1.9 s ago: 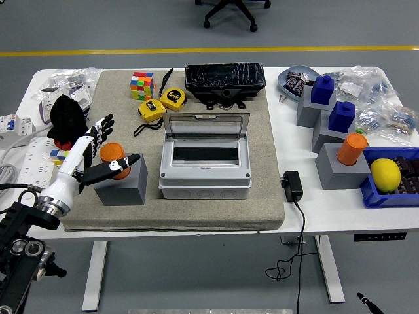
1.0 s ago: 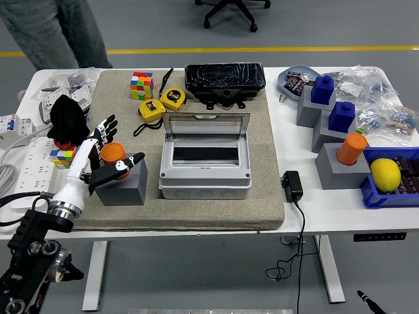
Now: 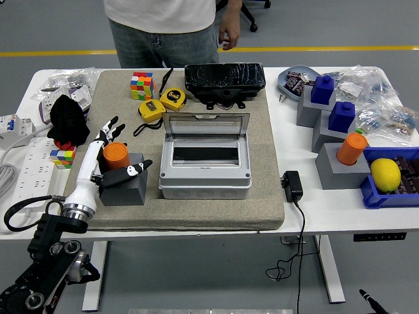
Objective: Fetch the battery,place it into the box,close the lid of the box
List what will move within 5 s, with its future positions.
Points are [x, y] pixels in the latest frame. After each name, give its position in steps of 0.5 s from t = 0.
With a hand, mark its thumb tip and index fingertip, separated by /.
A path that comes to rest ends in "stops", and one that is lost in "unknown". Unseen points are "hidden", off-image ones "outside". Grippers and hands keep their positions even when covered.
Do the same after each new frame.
orange cylindrical battery: [117, 161] [115, 165] [114, 167] [113, 166] [110, 161] [119, 143] [156, 121] [209, 136] [220, 147] [211, 143] [206, 143]
gray block with round socket: [122, 179] [120, 185] stops
left robot hand: [152, 162]/[117, 118] [150, 159]/[127, 132] [150, 158]/[132, 144] [149, 155]/[129, 147] [147, 148]/[126, 140] [157, 137]/[136, 127] [192, 132]/[177, 116] [234, 155]/[230, 130] [249, 166]/[244, 144] [239, 158]/[233, 137] [234, 157]/[227, 137]
human hand on the right: [220, 43]/[225, 49] [252, 54]/[255, 59] [264, 51]/[266, 58] [224, 64]/[227, 71] [197, 95]/[198, 106] [195, 113]/[194, 130] stops
human hand on the left: outside outside outside [165, 3]/[161, 7] [166, 10]/[163, 14] [165, 19]/[163, 24] [154, 29]/[159, 32] outside outside outside outside

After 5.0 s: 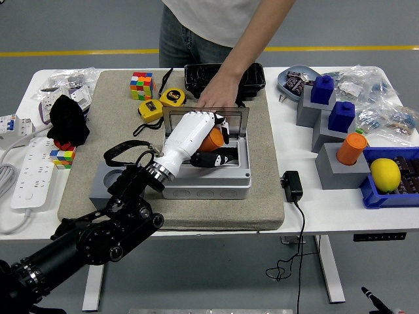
orange cylindrical battery: [206, 143] [206, 143] [204, 146] [202, 156] [201, 159] [202, 159] [197, 159] [189, 158] [186, 157] [186, 156] hidden
transparent hinged box lid: [206, 122] [206, 122] [206, 122] [206, 120] [206, 120] [206, 120] [206, 120] [206, 122] [207, 125] [209, 131] [207, 142]
left robot hand: [234, 157]/[227, 137] [240, 158]/[228, 137] [242, 163]/[227, 138] [245, 162]/[238, 129] [261, 157]/[255, 124] [258, 131]/[246, 99] [256, 127]/[241, 90] [255, 130]/[237, 104] [259, 132]/[237, 114] [263, 139]/[240, 122] [260, 152]/[238, 136]

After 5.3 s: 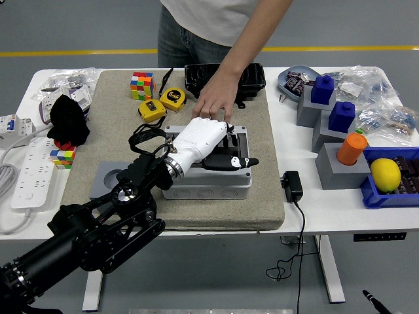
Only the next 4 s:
left robot hand: [258, 162]/[236, 145] [251, 144]/[231, 128] [189, 84]/[177, 69] [64, 48]/[72, 31] [0, 64]/[27, 52] [6, 76]/[35, 71] [19, 75]/[47, 74] [25, 73]/[51, 72] [29, 74]/[52, 73]
right robot hand: [363, 290]/[382, 313] [362, 291]/[381, 313] [362, 291]/[381, 313] [360, 292]/[380, 313] [359, 295]/[379, 313] [360, 297]/[380, 313] [365, 299]/[382, 313] [381, 296]/[390, 313] [379, 302]/[389, 313]
human hand on the right: [196, 113]/[194, 124] [190, 109]/[192, 122] [181, 101]/[190, 116] outside outside outside outside outside outside

